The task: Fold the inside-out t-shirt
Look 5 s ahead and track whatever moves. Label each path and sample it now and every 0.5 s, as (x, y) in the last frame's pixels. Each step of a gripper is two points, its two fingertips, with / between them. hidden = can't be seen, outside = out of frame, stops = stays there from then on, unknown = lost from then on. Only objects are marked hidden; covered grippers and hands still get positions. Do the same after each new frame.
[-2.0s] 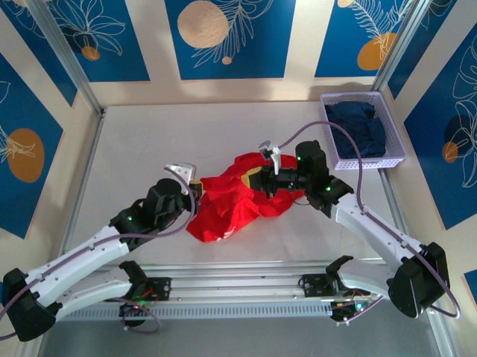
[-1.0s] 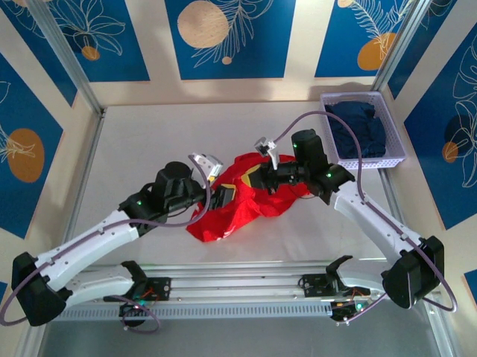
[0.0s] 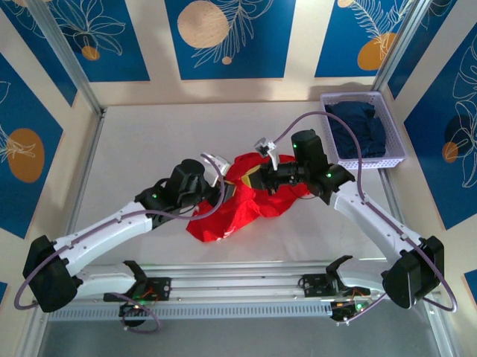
robot's left gripper: (225, 178)/(233, 184) (223, 180)/(227, 183) (221, 178)/(221, 178) (214, 173)/(214, 173) (213, 173)/(213, 173) (213, 173)/(213, 173) (198, 174)/(198, 174) (211, 197)/(211, 197) (207, 233)/(217, 237) (185, 200)/(203, 200) (200, 203)/(215, 200)
robot's right gripper: (243, 178)/(243, 178) (243, 178)/(243, 178) (245, 172)/(246, 171) (243, 178)/(250, 174) (238, 192)/(244, 189) (236, 189)/(238, 188) (263, 178)/(264, 178) (270, 192)/(270, 192) (275, 232)/(282, 231) (274, 196)/(286, 196) (251, 160)/(268, 158)

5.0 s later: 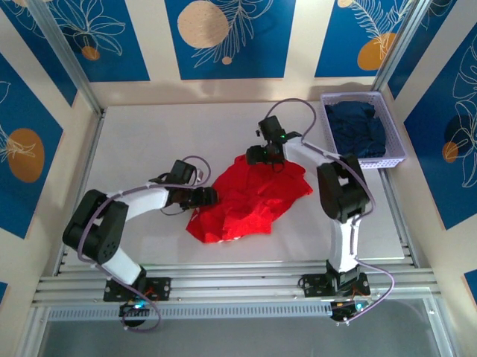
red t-shirt: (250, 197) (253, 190) (230, 137) (230, 170) (230, 170) (230, 170) (244, 178) (246, 180) (243, 179) (241, 179) (238, 182)
robot's left gripper: (200, 203)/(215, 200) (215, 192)/(215, 192) (201, 135)/(205, 135) (194, 193)/(211, 194) (190, 201)/(209, 203) (199, 211)/(208, 214) (214, 177)/(214, 177) (233, 207)/(250, 220) (225, 191)/(225, 191) (190, 157)/(190, 157) (192, 168)/(204, 172)
robot's right gripper: (251, 159)/(268, 158) (255, 152)/(255, 152) (276, 104)/(278, 104) (268, 184)/(285, 181) (249, 189)/(264, 186) (260, 181)/(260, 181) (267, 144)/(268, 144) (264, 137)/(264, 137) (274, 128)/(275, 128) (287, 117)/(287, 117) (272, 146)/(282, 144)

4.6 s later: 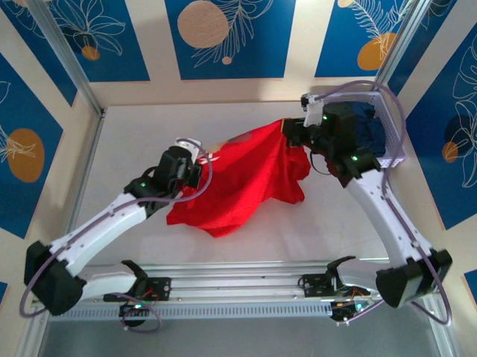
red t-shirt: (240, 178) (237, 183) (235, 187) (234, 189) (234, 189) (234, 189) (234, 189) (233, 190) (234, 191) stops
robot's left gripper: (193, 161)/(193, 161) (188, 168)/(204, 172) (199, 189)/(214, 192) (216, 178)/(231, 184) (234, 181)/(239, 184) (237, 166)/(237, 166) (230, 156)/(230, 156) (228, 158)/(228, 158) (216, 153)/(216, 153) (209, 166)/(220, 170) (225, 179)/(233, 183)
robot's right gripper: (285, 121)/(285, 121) (262, 156)/(275, 153) (237, 188)/(243, 187) (247, 187)/(249, 186) (250, 187)/(252, 187) (255, 184)/(258, 183) (255, 184)/(262, 182) (229, 183)/(241, 175) (237, 176)/(237, 175) stops

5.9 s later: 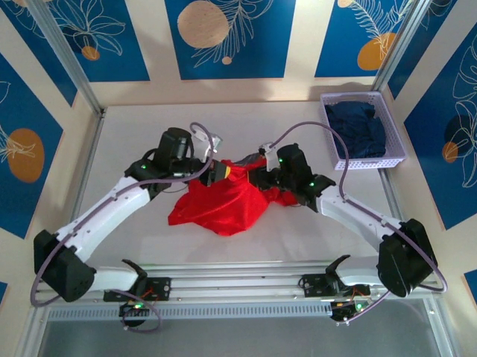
robot's left gripper: (228, 170)/(228, 170) (226, 165)/(226, 165) (228, 166)/(228, 166) (227, 166)/(227, 166) (227, 166)/(227, 166) (219, 162)/(227, 163) (219, 173)/(231, 179) (237, 168)/(237, 168) (233, 174)/(233, 174) (218, 169)/(222, 170) (215, 174)/(224, 178)
robot's right gripper: (249, 173)/(253, 171) (247, 177)/(255, 170) (221, 191)/(223, 187) (230, 178)/(234, 174) (228, 174)/(235, 167) (237, 166)/(237, 166) (246, 163)/(246, 163) (250, 164)/(250, 164) (255, 162)/(255, 162) (250, 167)/(250, 167) (247, 166)/(247, 166)

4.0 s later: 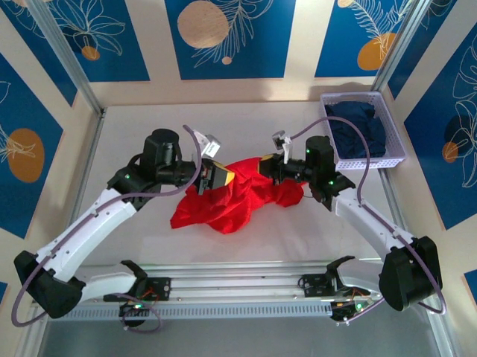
robot's left gripper: (233, 174)/(233, 174) (218, 169)/(222, 170) (216, 174)/(225, 178) (234, 168)/(243, 173) (238, 168)/(239, 168) (234, 160)/(234, 160) (226, 155)/(226, 155) (222, 152)/(222, 152) stops
robot's right gripper: (255, 162)/(255, 162) (250, 167)/(250, 167) (247, 166)/(247, 166) (246, 168)/(246, 168) (247, 168)/(247, 168) (246, 164)/(246, 164) (247, 158)/(248, 157) (246, 171)/(254, 166) (239, 179)/(243, 175) (234, 171)/(238, 168) (248, 156)/(249, 156)

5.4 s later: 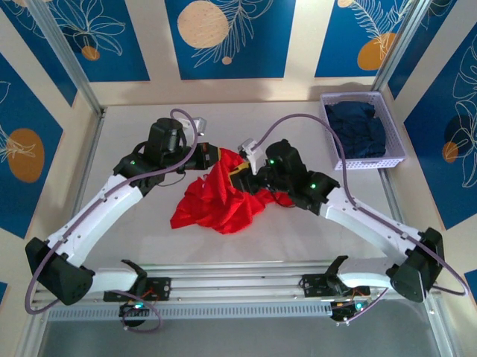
robot's left gripper: (219, 153)/(219, 153) (219, 153)/(219, 153) (219, 155)/(219, 155) (218, 154)/(218, 154) (215, 155)/(215, 155) (217, 155)/(217, 155) (214, 153)/(217, 153) (221, 173)/(228, 175) (231, 165)/(238, 166) (237, 160)/(237, 160) (225, 158)/(225, 158)
robot's right gripper: (231, 175)/(236, 170) (233, 167)/(237, 163) (243, 154)/(243, 154) (247, 156)/(247, 155) (250, 158)/(250, 158) (218, 180)/(227, 172) (250, 157)/(250, 157) (251, 155)/(251, 155) (251, 157)/(251, 156) (260, 153)/(260, 153) (256, 157)/(256, 157)

